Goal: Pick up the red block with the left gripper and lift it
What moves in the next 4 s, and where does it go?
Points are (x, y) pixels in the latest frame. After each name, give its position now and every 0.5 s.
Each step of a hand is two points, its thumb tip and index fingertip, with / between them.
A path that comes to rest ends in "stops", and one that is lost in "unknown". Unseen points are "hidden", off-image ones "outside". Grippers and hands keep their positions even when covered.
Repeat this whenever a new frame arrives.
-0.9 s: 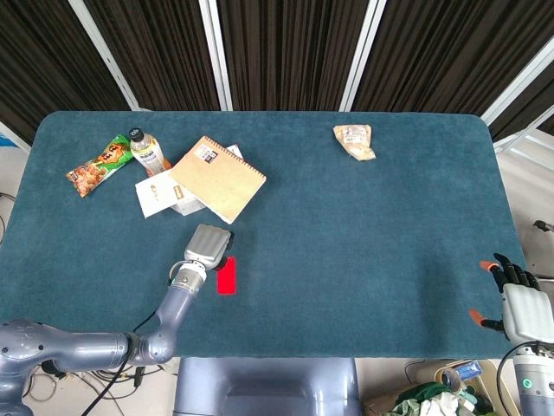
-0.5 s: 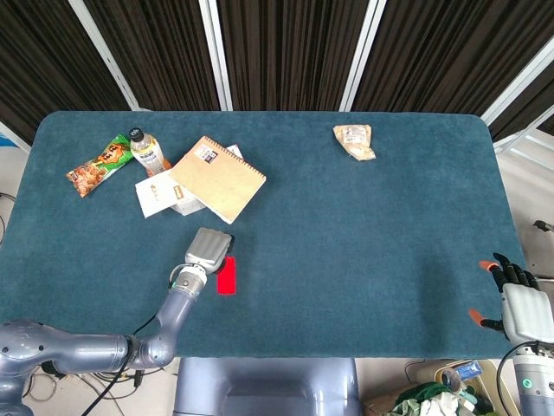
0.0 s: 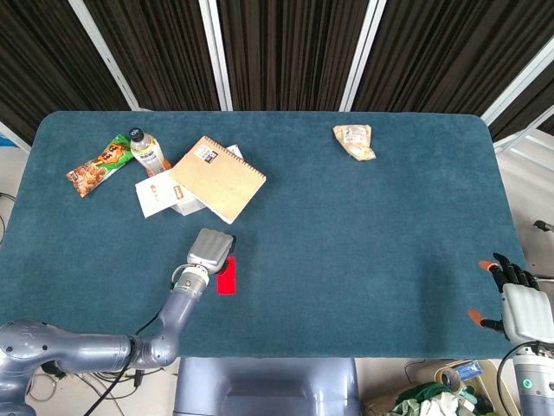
flat red block: (226, 276) (226, 276) (226, 276) (226, 276) (226, 276) (227, 277) (238, 273) (258, 254) (268, 234)
left robot hand: (225, 262)/(230, 253) (227, 263)/(230, 255) (226, 263)/(229, 256) (226, 263)/(229, 257) (226, 263)/(229, 257) (229, 269)/(233, 264) (233, 266)/(237, 261) (248, 248)/(251, 243) (259, 229)/(262, 224)

